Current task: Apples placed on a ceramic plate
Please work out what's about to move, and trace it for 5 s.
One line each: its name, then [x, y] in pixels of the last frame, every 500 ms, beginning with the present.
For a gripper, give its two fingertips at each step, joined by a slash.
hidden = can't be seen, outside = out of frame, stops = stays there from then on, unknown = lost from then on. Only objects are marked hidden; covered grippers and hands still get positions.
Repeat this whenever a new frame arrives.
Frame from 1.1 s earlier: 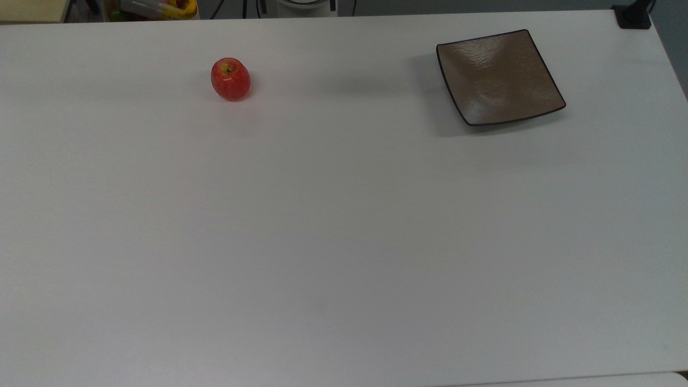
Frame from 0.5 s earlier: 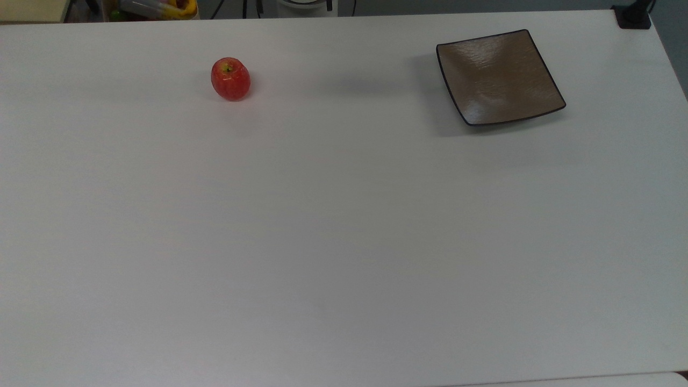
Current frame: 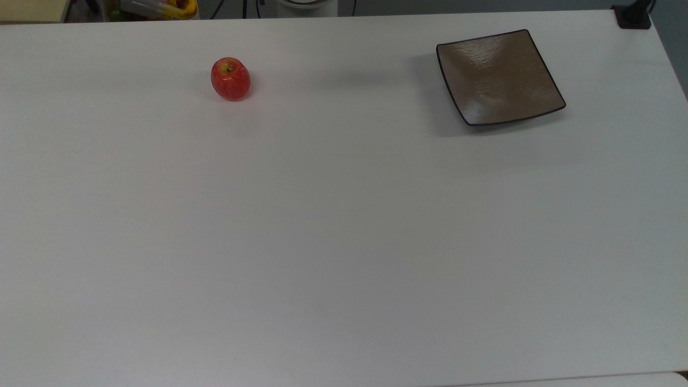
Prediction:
red apple: [230, 78] [230, 78] [230, 78] [230, 78] [230, 78] [230, 78] [230, 78] [223, 72] [223, 32] [303, 1] [430, 9]
black two-finger gripper: [262, 4]/[330, 0] outside [202, 46]/[258, 41] [202, 70]/[252, 65] [206, 81]/[254, 73] [208, 81]/[252, 74] [209, 80]/[248, 74] [202, 74]/[243, 68] [189, 45]/[234, 41] outside outside

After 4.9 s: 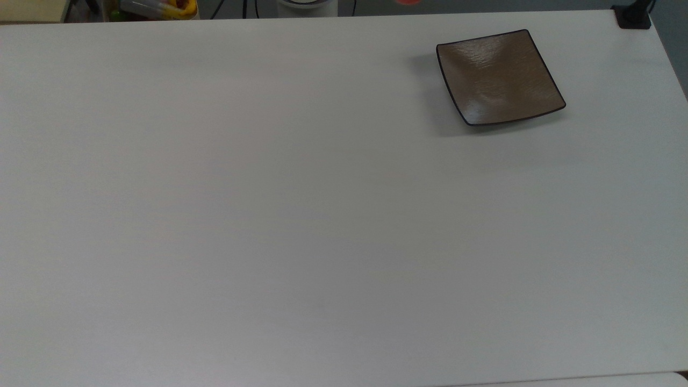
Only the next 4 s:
red apple: [407, 0] [494, 33] [508, 69] [504, 77] stops
black two-finger gripper: outside [480, 40]/[517, 22] [489, 75]/[521, 57] [486, 83]/[518, 65] [482, 85]/[521, 64] [485, 74]/[524, 55] outside outside [264, 13]/[332, 8]

